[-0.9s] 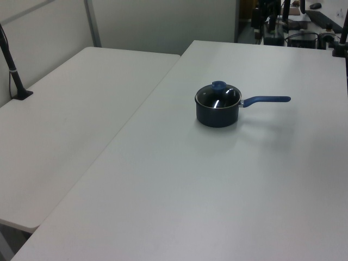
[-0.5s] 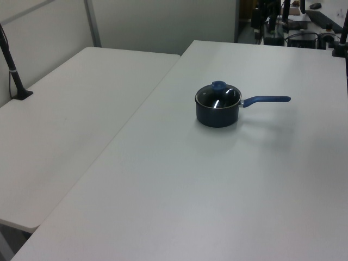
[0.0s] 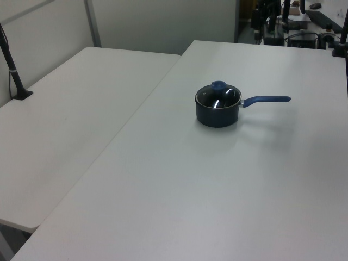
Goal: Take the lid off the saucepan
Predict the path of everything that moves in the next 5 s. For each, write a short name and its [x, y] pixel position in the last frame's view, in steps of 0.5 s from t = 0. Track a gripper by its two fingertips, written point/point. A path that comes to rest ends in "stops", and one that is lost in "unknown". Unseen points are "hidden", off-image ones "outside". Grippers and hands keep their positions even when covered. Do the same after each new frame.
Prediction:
glass lid with blue knob: [218, 95] [218, 95] [218, 95] [218, 95] [218, 95] [218, 95] [218, 96] [218, 91] [228, 76] [231, 71] [230, 88]
gripper: [271, 31]/[258, 40] [268, 36]/[256, 45] [252, 49]/[239, 57] [236, 67]/[222, 76] [227, 77]/[213, 86] [224, 84]/[210, 93] [222, 86]/[213, 94] [221, 82]/[213, 89] [230, 68]/[222, 75] [237, 55]/[230, 62] [230, 75]/[224, 83]

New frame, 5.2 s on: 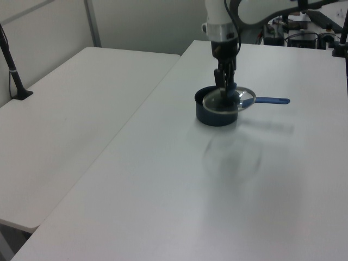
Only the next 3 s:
glass lid with blue knob: [229, 99] [241, 133] [235, 150] [231, 157] [229, 162] stops
gripper: [230, 87]/[225, 96] [239, 120]/[236, 131] [232, 137]/[227, 148] [232, 144]/[226, 156] [231, 149]/[226, 161] [232, 151]/[226, 163] [234, 145]/[225, 162]

